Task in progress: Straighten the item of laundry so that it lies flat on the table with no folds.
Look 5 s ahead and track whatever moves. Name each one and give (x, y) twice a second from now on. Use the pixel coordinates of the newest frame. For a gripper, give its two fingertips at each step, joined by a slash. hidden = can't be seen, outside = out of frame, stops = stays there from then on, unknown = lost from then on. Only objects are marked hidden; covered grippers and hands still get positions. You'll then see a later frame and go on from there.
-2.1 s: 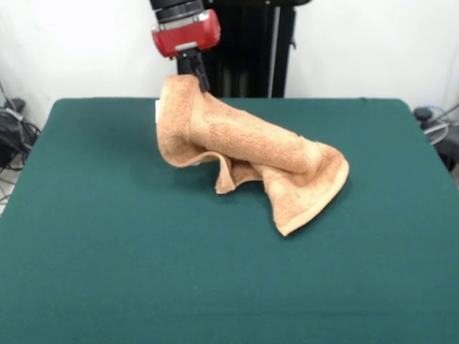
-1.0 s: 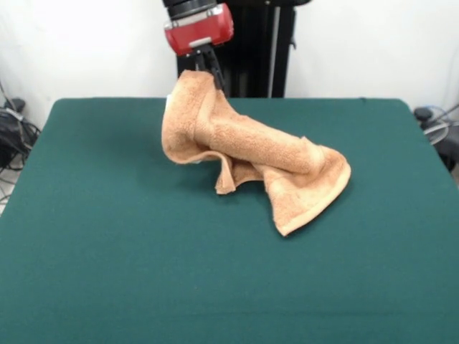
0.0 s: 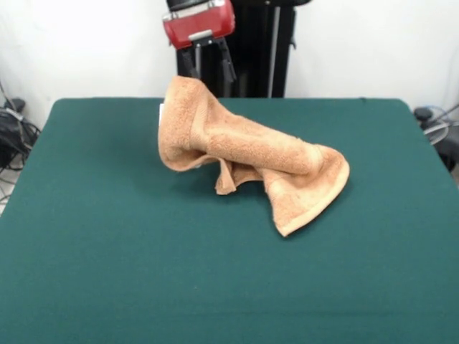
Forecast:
orange towel: (252, 153) (254, 147) (254, 163) (254, 168) stops
gripper: (230, 80)/(206, 87) (250, 71)/(224, 77) (256, 54)/(229, 59) (250, 51)/(225, 56) (273, 66)/(249, 71) (285, 77)/(260, 80) (248, 90)/(224, 90) (234, 104)/(211, 101) (231, 111)/(207, 107) (226, 122)/(202, 116) (227, 142)/(204, 134)

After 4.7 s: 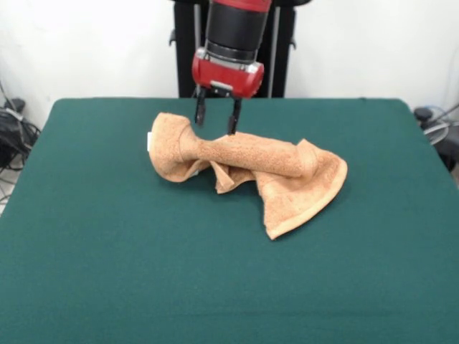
gripper: (227, 132)/(204, 125) (227, 147)/(205, 139) (223, 149)/(202, 141) (226, 153)/(205, 143) (226, 146)/(204, 137) (224, 131)/(203, 122) (234, 136)/(214, 126) (241, 148)/(221, 138) (240, 156)/(219, 147) (241, 152)/(220, 142) (231, 129)/(212, 121)

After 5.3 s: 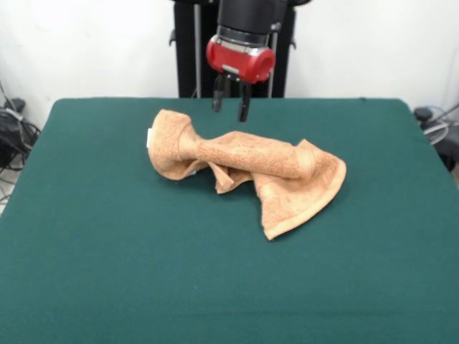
gripper: (237, 119)/(218, 111) (274, 119)/(252, 112) (268, 129)/(246, 121) (246, 128)/(226, 120) (221, 114)/(202, 106) (216, 113)/(198, 106) (228, 117)/(209, 111) (231, 119)/(211, 115) (228, 116)/(208, 112) (223, 105)/(203, 101) (221, 99)/(201, 96)

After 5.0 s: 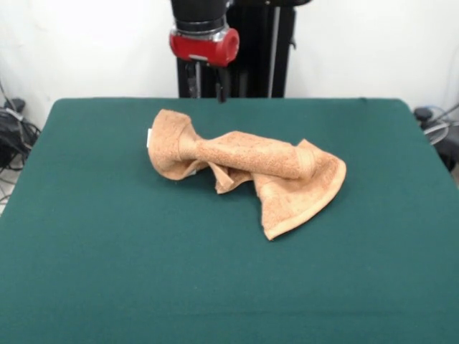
gripper: (221, 100)/(200, 97) (213, 109)/(190, 105) (197, 117)/(173, 113) (189, 119)/(165, 115) (187, 126)/(165, 124) (209, 124)/(188, 125) (249, 105)/(228, 109) (244, 83)/(222, 86) (223, 71)/(200, 73) (216, 66)/(192, 68) (233, 61)/(206, 65)

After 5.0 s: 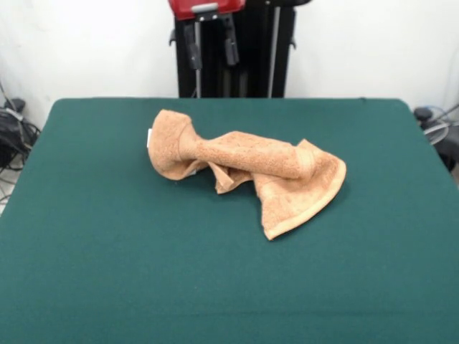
gripper: (231, 62)/(204, 66) (246, 57)/(218, 61) (233, 62)/(205, 63) (224, 64)/(198, 64) (209, 70)/(183, 68) (196, 81)/(171, 78) (194, 92)/(169, 89) (204, 103)/(179, 101) (209, 108)/(184, 106) (200, 110)/(176, 108) (190, 109)/(167, 107)

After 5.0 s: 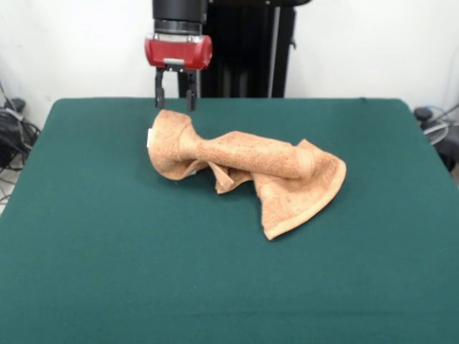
gripper: (190, 109)/(167, 107) (185, 109)/(163, 107) (178, 117)/(155, 118) (199, 123)/(176, 126) (214, 128)/(192, 131) (211, 128)/(189, 131) (210, 126)/(187, 129) (212, 122)/(188, 123) (202, 120)/(180, 118) (188, 121)/(165, 118) (173, 120)/(151, 116)

